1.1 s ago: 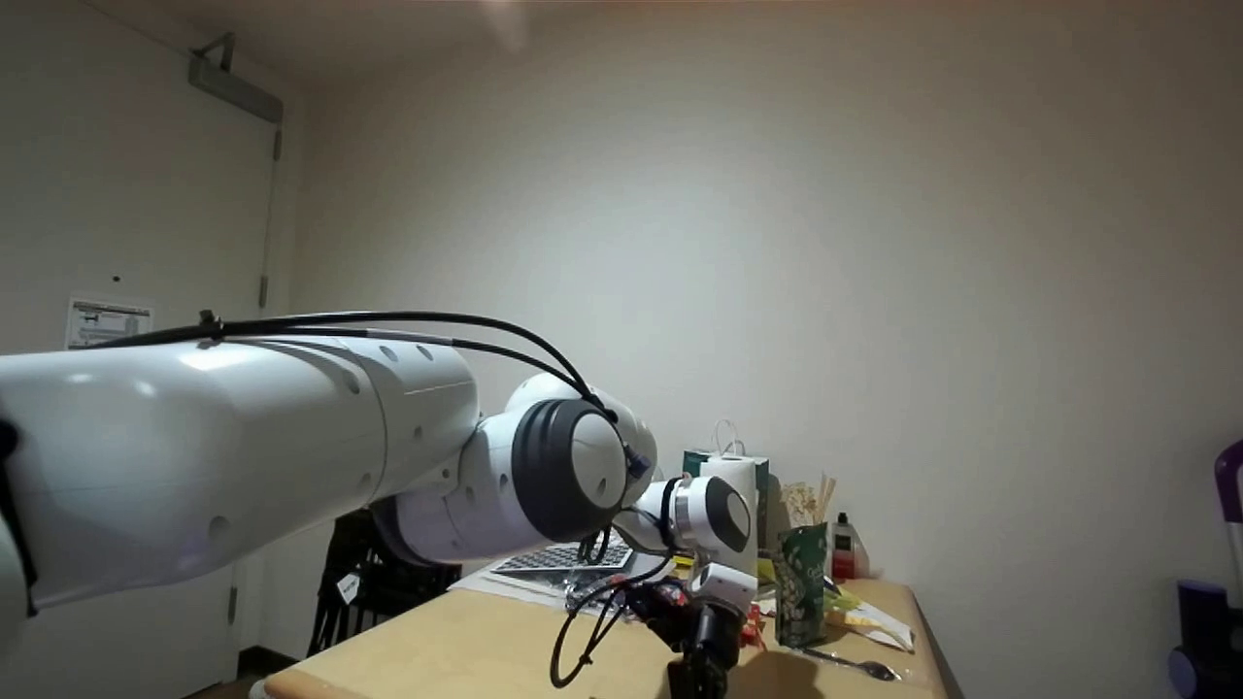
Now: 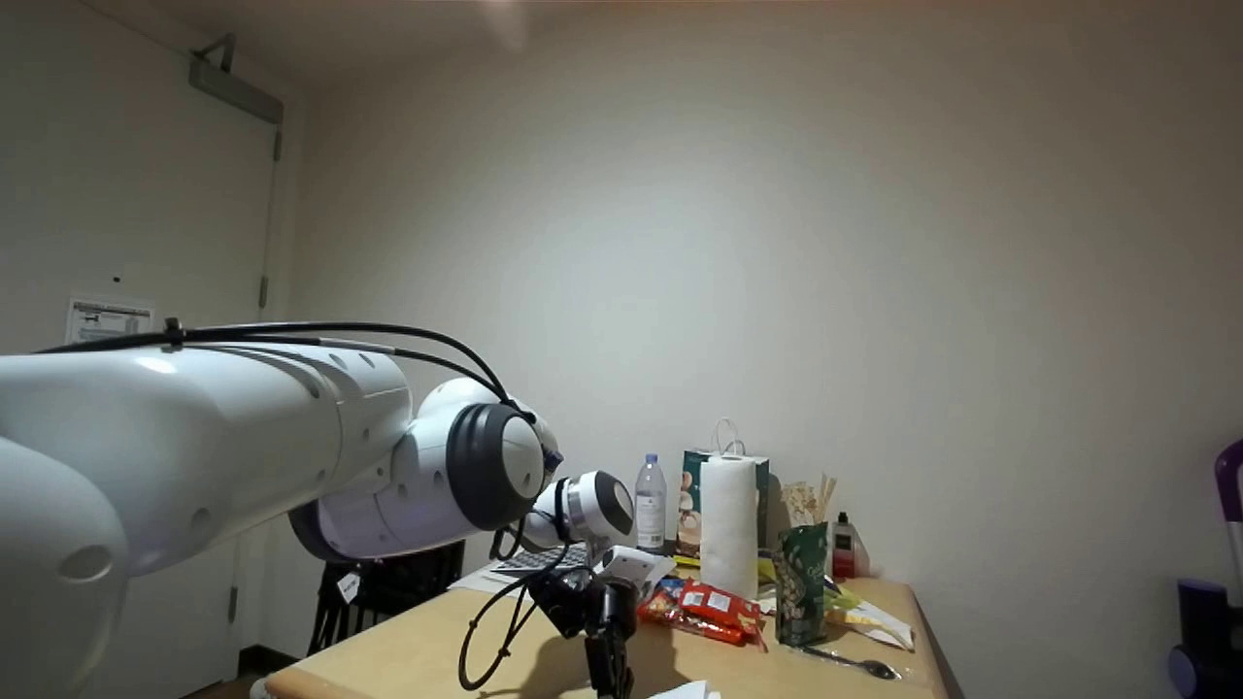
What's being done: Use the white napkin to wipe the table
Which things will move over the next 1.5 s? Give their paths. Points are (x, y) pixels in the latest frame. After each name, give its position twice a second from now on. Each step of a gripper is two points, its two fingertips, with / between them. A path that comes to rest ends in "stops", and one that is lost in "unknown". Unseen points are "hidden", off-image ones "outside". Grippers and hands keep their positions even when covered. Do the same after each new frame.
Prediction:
white napkin: (684, 693) (667, 692) (637, 684) (637, 685)
gripper: outside outside outside (592, 656)/(594, 666)

